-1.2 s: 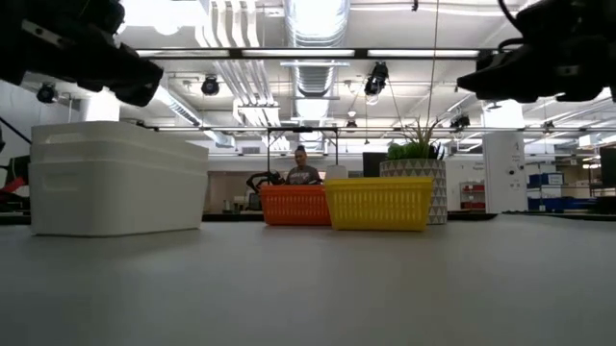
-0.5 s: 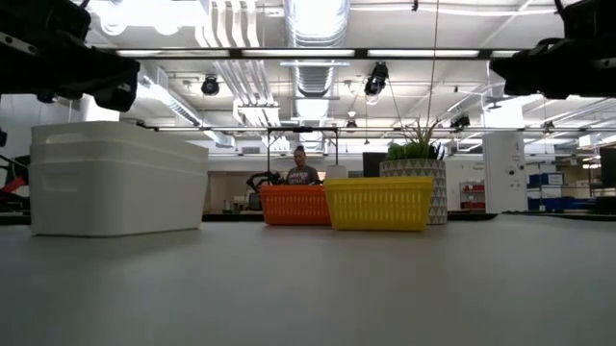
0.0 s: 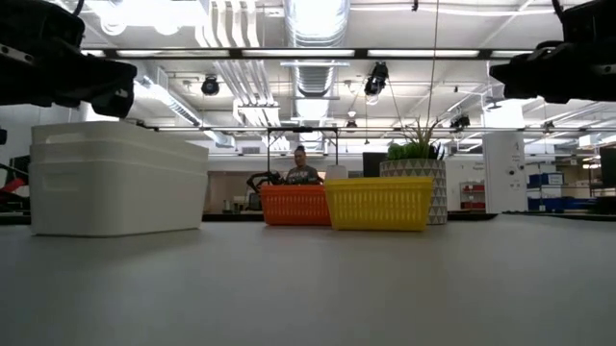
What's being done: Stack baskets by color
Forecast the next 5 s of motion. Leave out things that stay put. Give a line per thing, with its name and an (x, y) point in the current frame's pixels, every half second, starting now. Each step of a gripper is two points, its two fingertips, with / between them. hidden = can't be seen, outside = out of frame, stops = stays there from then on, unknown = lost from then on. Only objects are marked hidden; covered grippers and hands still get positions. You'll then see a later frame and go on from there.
robot's left gripper: (133, 82)/(133, 82) (136, 93)/(136, 93) (136, 101)/(136, 101) (137, 107)/(137, 107) stops

